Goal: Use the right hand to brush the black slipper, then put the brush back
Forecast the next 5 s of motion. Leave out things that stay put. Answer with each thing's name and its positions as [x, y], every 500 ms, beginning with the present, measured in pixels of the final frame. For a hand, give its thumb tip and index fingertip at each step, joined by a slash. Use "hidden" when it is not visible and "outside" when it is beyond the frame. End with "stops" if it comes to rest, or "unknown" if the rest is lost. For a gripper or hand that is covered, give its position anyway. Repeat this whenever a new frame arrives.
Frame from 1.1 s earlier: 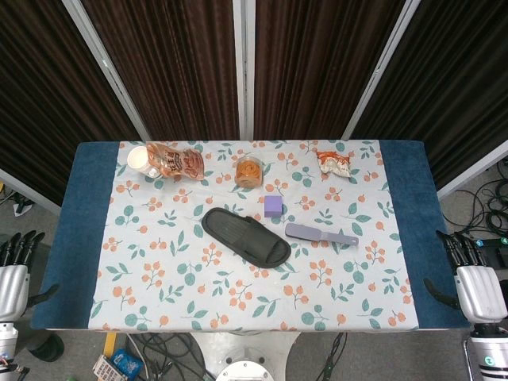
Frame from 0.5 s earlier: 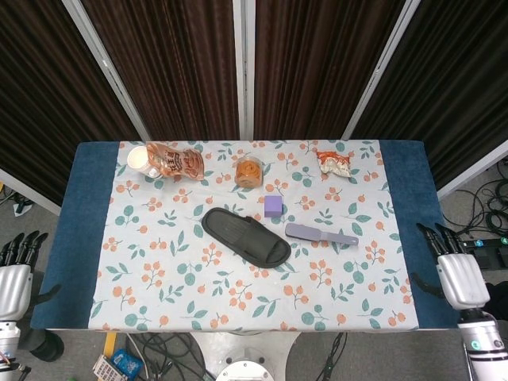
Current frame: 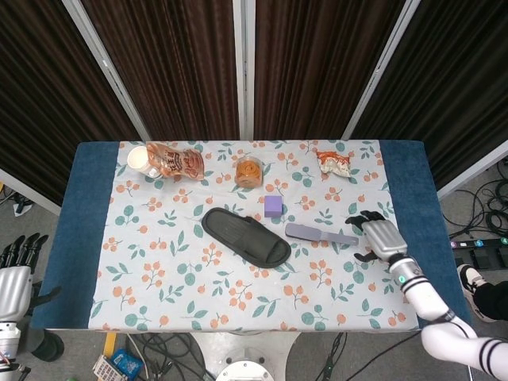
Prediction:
gray-purple shoe brush: [320, 235] [320, 235] [319, 236] [318, 237] [317, 234] [316, 229] [322, 223] [329, 214] [321, 215] [315, 220] [297, 228]
left robot hand: [60, 288]/[48, 236] [60, 288]/[47, 237] [59, 288]/[45, 237] [57, 289]/[43, 237] [57, 288]/[42, 237] [64, 281]/[51, 231] [105, 260]/[107, 208] [167, 240]/[190, 197] [198, 236]/[225, 201] [208, 239]/[232, 207] [210, 239]/[232, 211]
right robot hand: [355, 255]/[345, 221] [337, 251]/[330, 227] [332, 256]/[328, 234] [325, 255]/[325, 234] [321, 247]/[322, 230] [324, 240]/[322, 225] [336, 234]/[329, 217] [345, 226]/[337, 208] [337, 226]/[329, 209] [330, 230]/[322, 213] [312, 236]/[303, 220]

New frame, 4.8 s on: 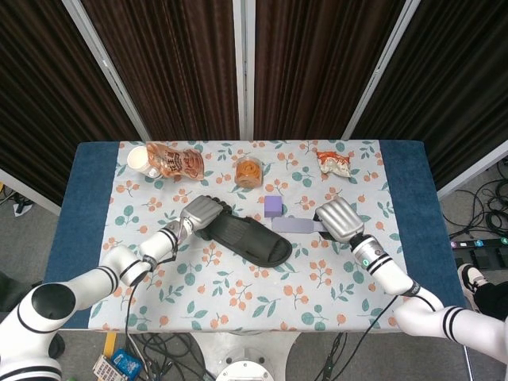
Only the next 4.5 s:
gray-purple shoe brush: [307, 226] [281, 230] [286, 250] [278, 231] [286, 248] [275, 235] [308, 233] [332, 232] [332, 237] [332, 237]
left robot hand: [210, 239]/[232, 211] [210, 240]/[233, 212] [208, 239]/[230, 210] [207, 239]/[230, 210] [206, 239]/[228, 210] [206, 239]/[228, 210] [204, 232]/[227, 198] [190, 221]/[207, 179] [140, 220]/[145, 171] [70, 245]/[52, 196]
right robot hand: [322, 235]/[314, 219] [296, 237]/[286, 221] [298, 252]/[287, 239] [292, 236]/[281, 221] [299, 250]/[288, 237] [287, 240]/[275, 225] [321, 241]/[312, 226] [344, 243]/[337, 228] [348, 258]/[329, 213] [402, 245]/[405, 198]

